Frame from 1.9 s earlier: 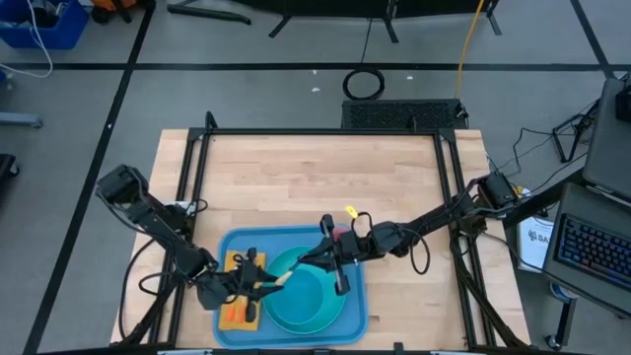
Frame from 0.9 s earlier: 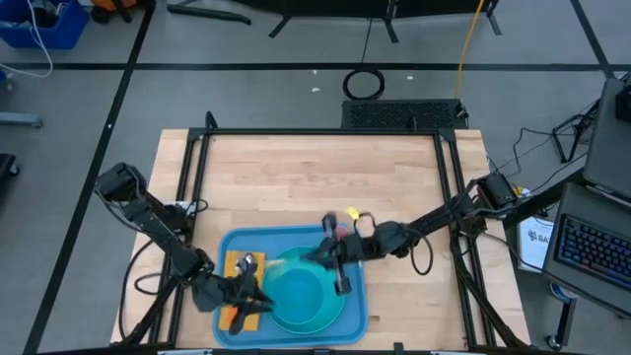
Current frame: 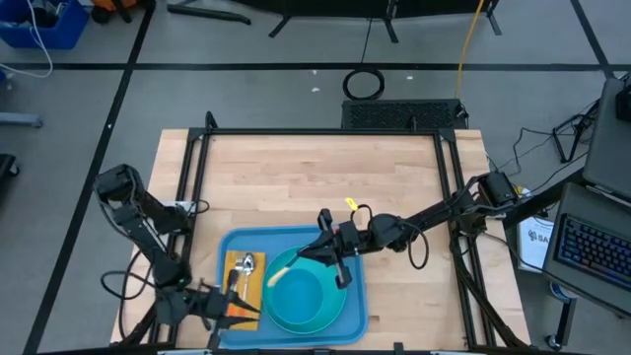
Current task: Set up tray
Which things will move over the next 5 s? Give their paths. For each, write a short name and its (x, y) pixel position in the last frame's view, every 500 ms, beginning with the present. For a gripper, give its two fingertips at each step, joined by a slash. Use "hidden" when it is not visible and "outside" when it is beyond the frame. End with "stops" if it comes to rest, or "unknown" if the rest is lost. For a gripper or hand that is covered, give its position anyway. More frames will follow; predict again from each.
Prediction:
knife with cream handle: (284, 270) (272, 280) (251, 284) (249, 288) stops
robot's left gripper: (260, 314)/(259, 321) (232, 300)/(231, 308) (209, 278)/(210, 285) stops
robot's right gripper: (297, 252)/(297, 252) (281, 261)/(281, 261) (252, 268)/(252, 268) (243, 273)/(243, 273) (245, 278)/(245, 278) (245, 276)/(245, 276) (246, 272)/(246, 272) stops

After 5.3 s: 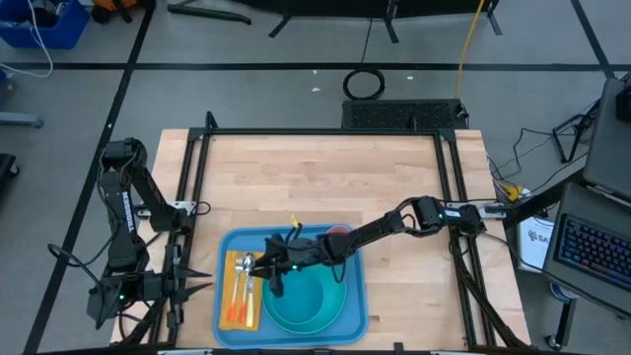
robot's right gripper: (248, 273)/(249, 267) (250, 270)/(251, 264) (253, 270)/(254, 263) (253, 264)/(254, 258) (255, 261)/(257, 256) (256, 261)/(257, 255) (257, 261)/(258, 256) (256, 262)/(259, 251) stops

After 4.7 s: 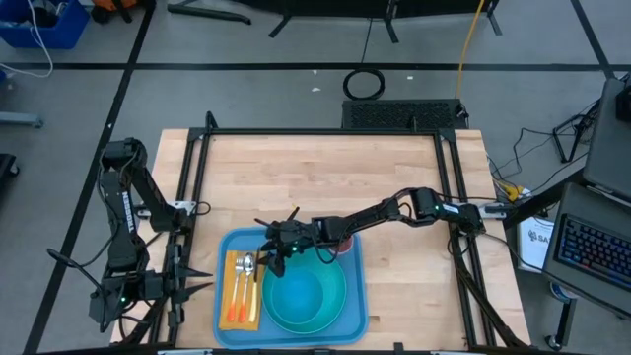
robot's left gripper: (212, 276)/(213, 283) (212, 276)/(213, 283) (213, 278)/(213, 285) (226, 279)/(226, 280) (263, 273)/(263, 273) (277, 233)/(277, 234) (256, 209)/(256, 209) (236, 201)/(236, 201) (234, 203)/(234, 203) stops
robot's right gripper: (257, 262)/(260, 251) (256, 261)/(260, 250) (252, 266)/(253, 255) (258, 264)/(258, 264) (271, 276)/(271, 276) (324, 246)/(324, 246) (358, 231)/(358, 231) (376, 221)/(376, 221) (385, 221)/(385, 221) (385, 222)/(385, 222) (383, 235)/(383, 235)

